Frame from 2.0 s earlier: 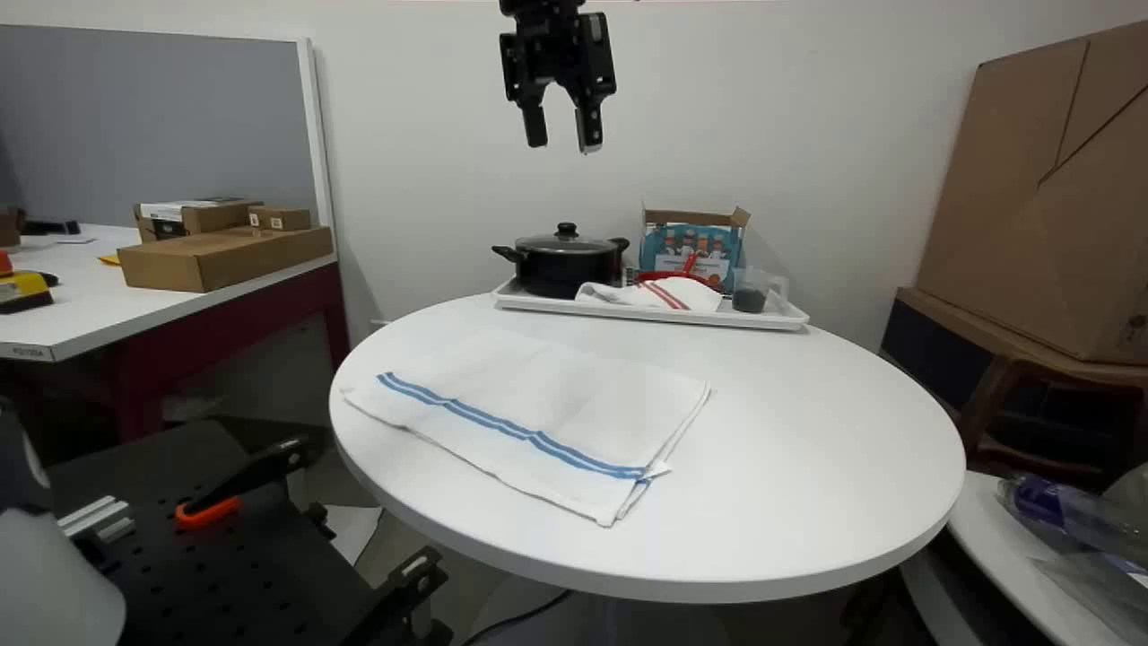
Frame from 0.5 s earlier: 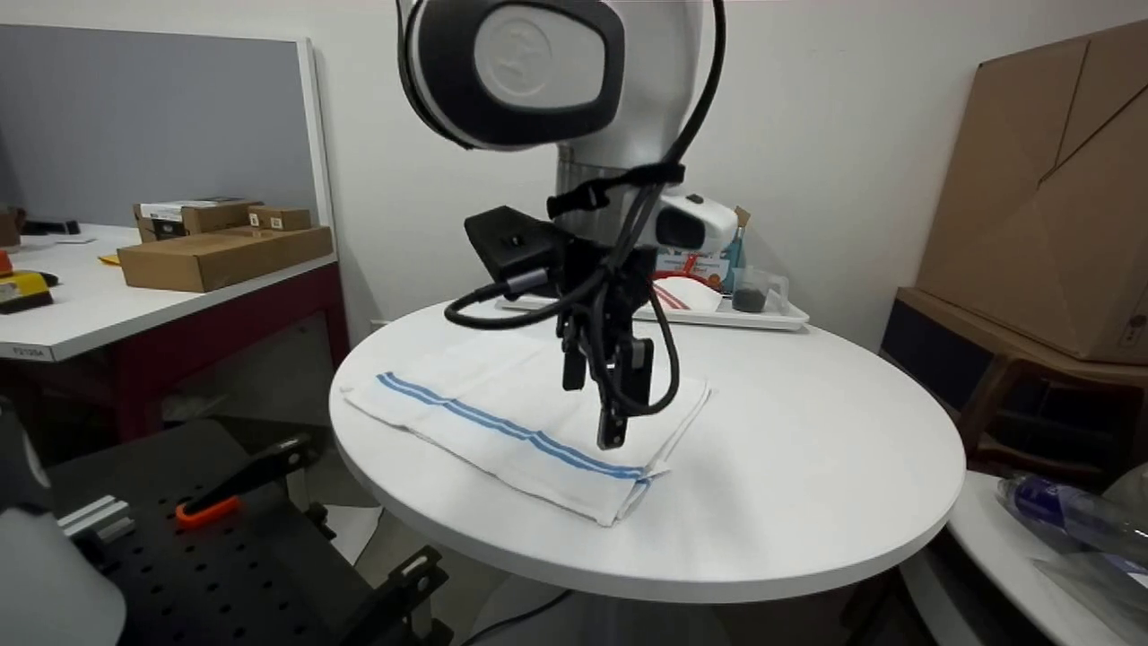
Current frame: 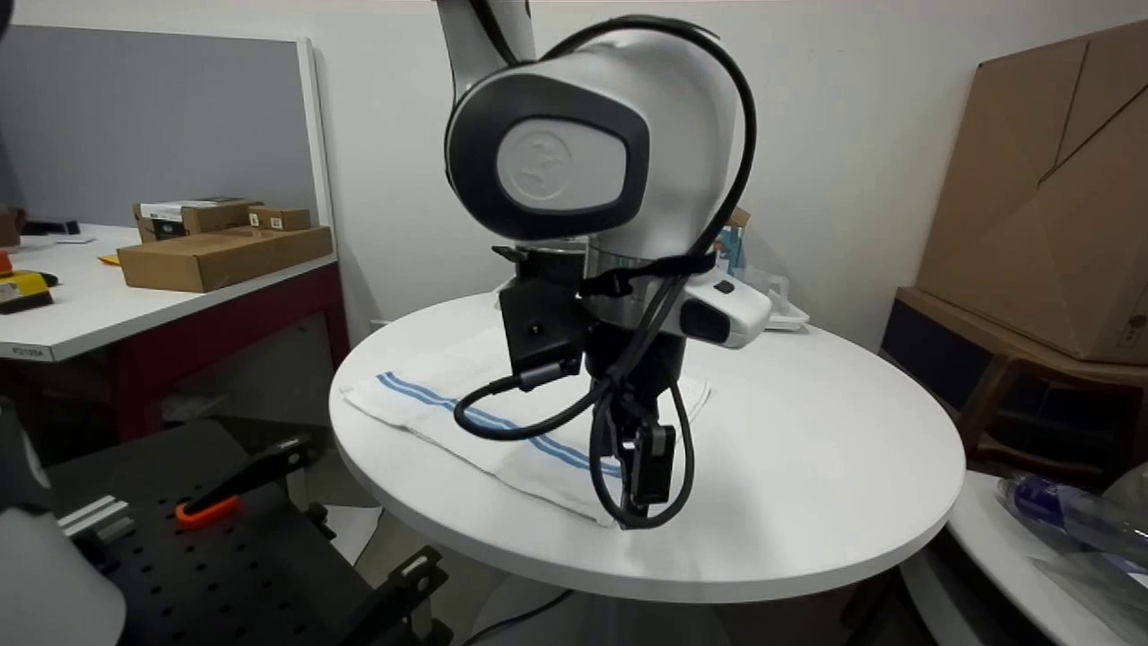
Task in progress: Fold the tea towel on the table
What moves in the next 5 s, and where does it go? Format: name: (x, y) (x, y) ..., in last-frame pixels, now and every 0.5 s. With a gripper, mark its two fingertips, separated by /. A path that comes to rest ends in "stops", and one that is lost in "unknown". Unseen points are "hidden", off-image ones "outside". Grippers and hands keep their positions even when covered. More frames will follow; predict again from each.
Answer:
white tea towel with blue stripes: (533, 415) (533, 414) (533, 413) (528, 406) (505, 398) (482, 389) (456, 382) (417, 393) (438, 391) (453, 394) (468, 396)
gripper: (631, 520)/(604, 455) (623, 532)/(604, 488) (619, 509)/(616, 503) (603, 477)/(603, 477) (618, 415)/(618, 415) (538, 386)/(538, 386) (393, 387)/(393, 387) (327, 418)/(318, 412) (374, 429)/(341, 401) (463, 431)/(422, 393) (567, 414)/(523, 377)

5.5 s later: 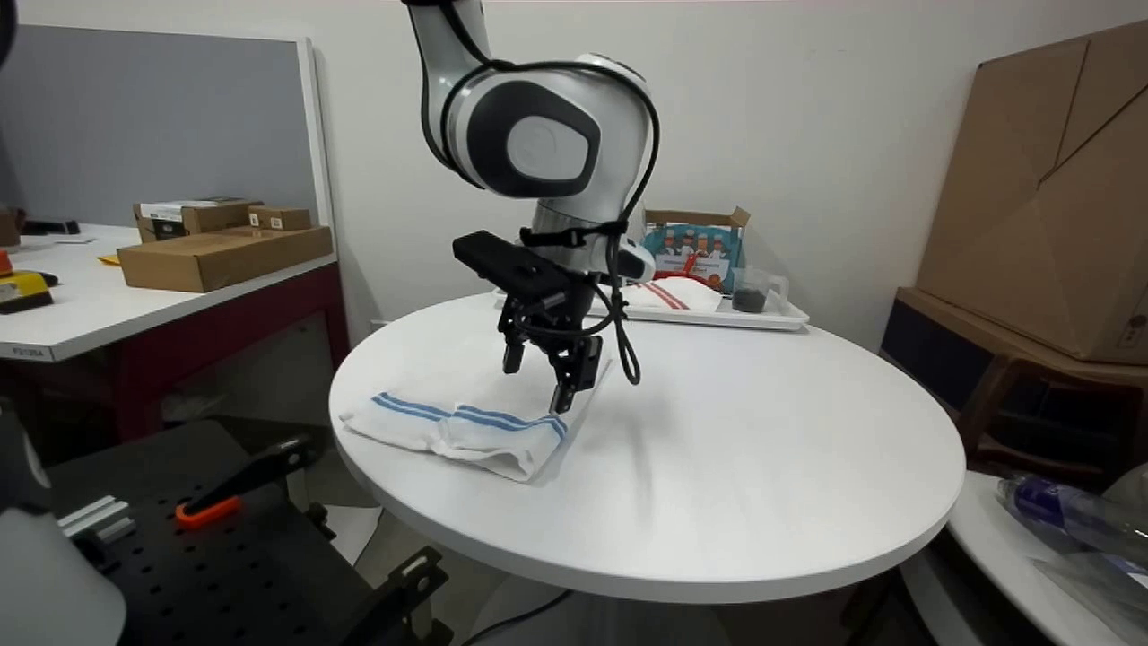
white tea towel with blue stripes: (483, 398) (483, 398) (483, 398) (482, 398) (480, 398) (486, 398) (534, 393) (577, 393) (595, 400) (631, 412) (663, 423)
gripper: (557, 411)/(513, 374) (505, 359)/(456, 326) (394, 400)/(337, 373) (375, 425)/(314, 407) (376, 430)/(335, 419) (364, 427)/(354, 424) (431, 397)/(426, 394) (526, 358)/(522, 354) (568, 382)/(564, 376) (626, 397)/(622, 391) (678, 417)/(676, 410)

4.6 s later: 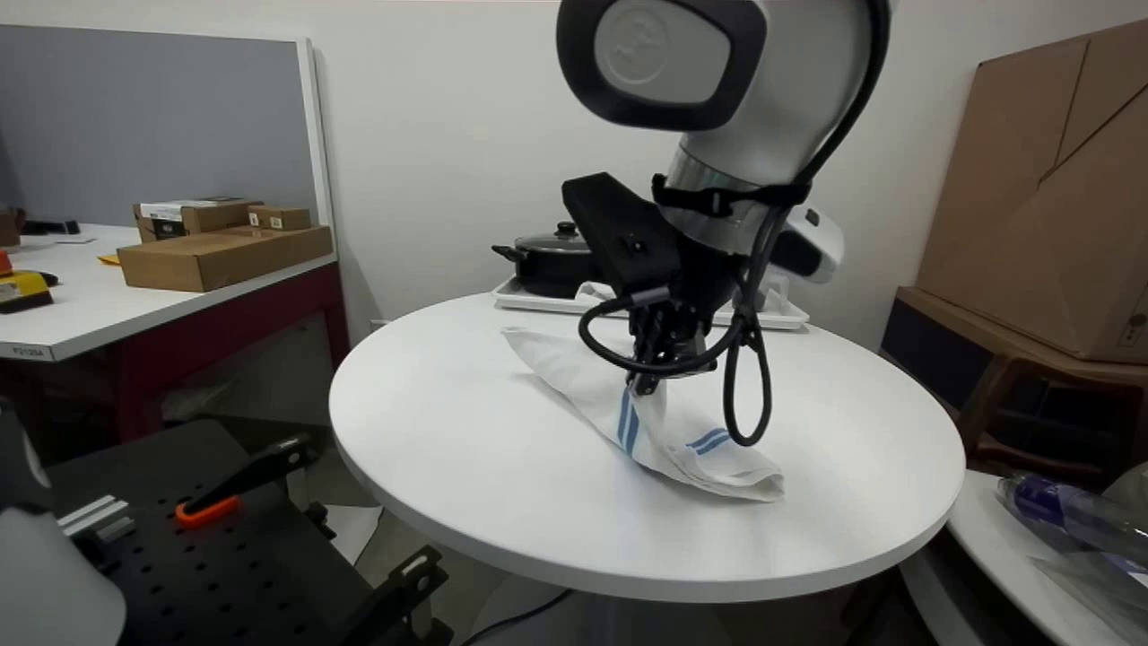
white tea towel with blue stripes: (639, 415) (669, 425) (678, 440) (681, 447) (680, 447) (680, 447) (680, 447) (680, 447) (680, 447) (690, 447) (706, 448)
gripper: (638, 395)/(635, 388) (683, 432)/(681, 424) (698, 472)/(698, 464) (708, 481)/(707, 441) (747, 467)/(733, 404) (782, 451)/(754, 389) (789, 474)/(757, 406) (786, 533)/(746, 455) (768, 545)/(729, 478) (766, 534)/(752, 510) (780, 501)/(775, 494)

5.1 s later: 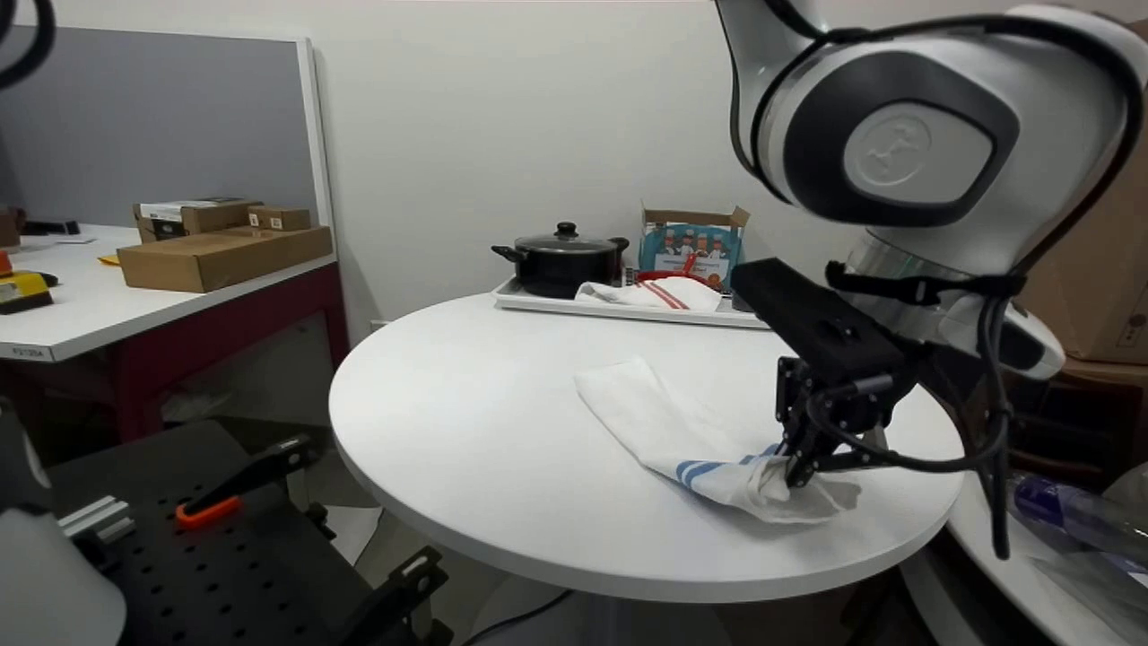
white tea towel with blue stripes: (709, 449) (732, 400) (716, 368) (679, 348) (668, 340) (637, 352) (617, 352) (619, 355) (625, 358) (632, 360) (637, 362)
gripper: (783, 490)/(779, 483) (786, 379)/(781, 373) (735, 318)/(730, 313) (693, 304)/(688, 300) (684, 291)/(680, 288) (644, 309)/(640, 307) (614, 313)/(610, 312) (616, 321)/(612, 320) (621, 360)/(618, 358) (633, 350)/(629, 348) (656, 329)/(630, 320)

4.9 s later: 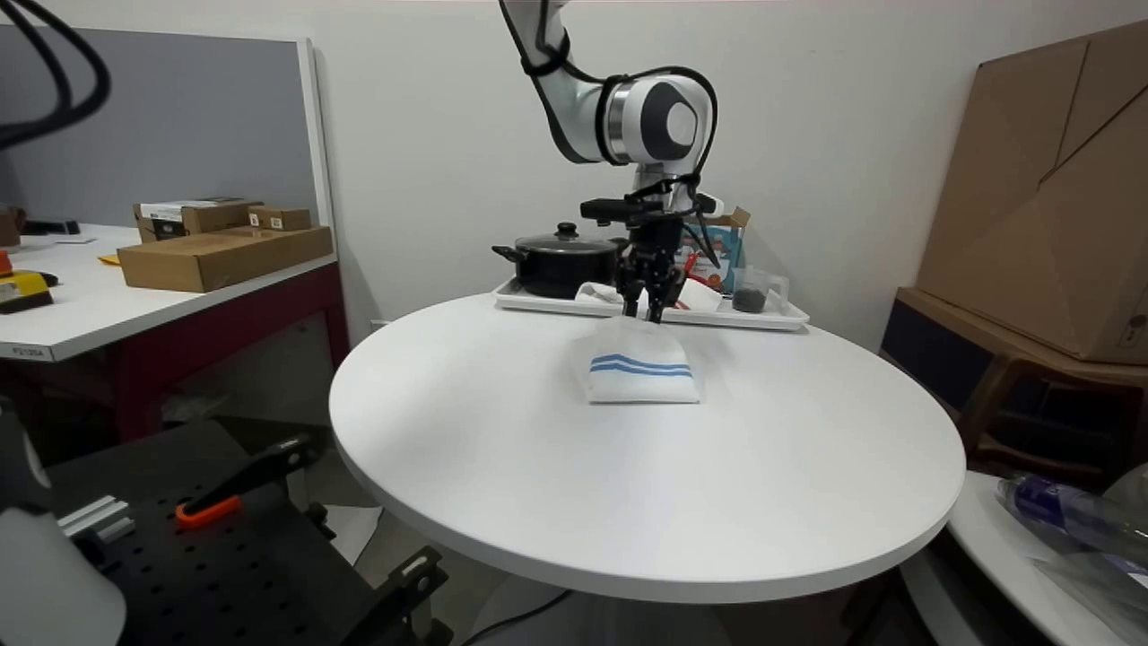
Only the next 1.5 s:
gripper: (651, 332)/(631, 325) (660, 319)/(625, 304) (628, 274)/(594, 256) (620, 265)/(578, 247)

